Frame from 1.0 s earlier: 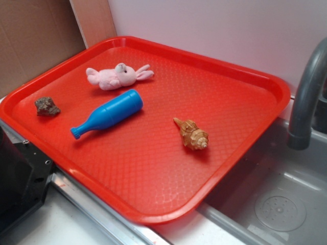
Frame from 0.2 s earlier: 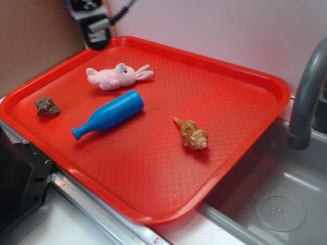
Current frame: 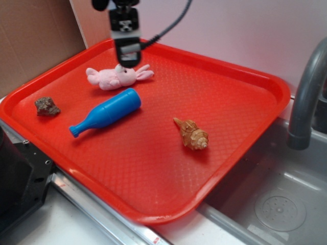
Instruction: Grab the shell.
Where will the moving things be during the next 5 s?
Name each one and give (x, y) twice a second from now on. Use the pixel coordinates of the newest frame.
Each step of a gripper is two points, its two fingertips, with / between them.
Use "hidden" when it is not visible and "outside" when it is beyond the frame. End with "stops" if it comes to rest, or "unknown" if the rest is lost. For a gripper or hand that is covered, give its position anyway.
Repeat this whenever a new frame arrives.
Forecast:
tan spiral seashell: (193, 135) (193, 135) (193, 135) (193, 135) (193, 135) hidden hidden (173, 150) stops
robot gripper: (130, 64)/(127, 27) (148, 92)/(170, 51) (145, 91)/(171, 50) (163, 118)/(194, 79) (175, 149)/(207, 115) (169, 179)/(196, 151) (163, 188)/(187, 159) (154, 165)/(181, 126) (160, 153)/(161, 111) (169, 177)/(140, 138) (160, 182)/(134, 143)

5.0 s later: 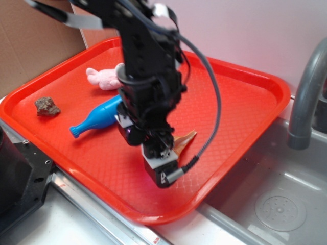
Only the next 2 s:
tan spiral seashell: (173, 150) (174, 150) (170, 137) (139, 95) (103, 47)
robot gripper: (160, 182)/(134, 143) (183, 177)/(161, 145) (178, 160)/(169, 135) (145, 118)/(146, 96) (110, 67)/(111, 48)

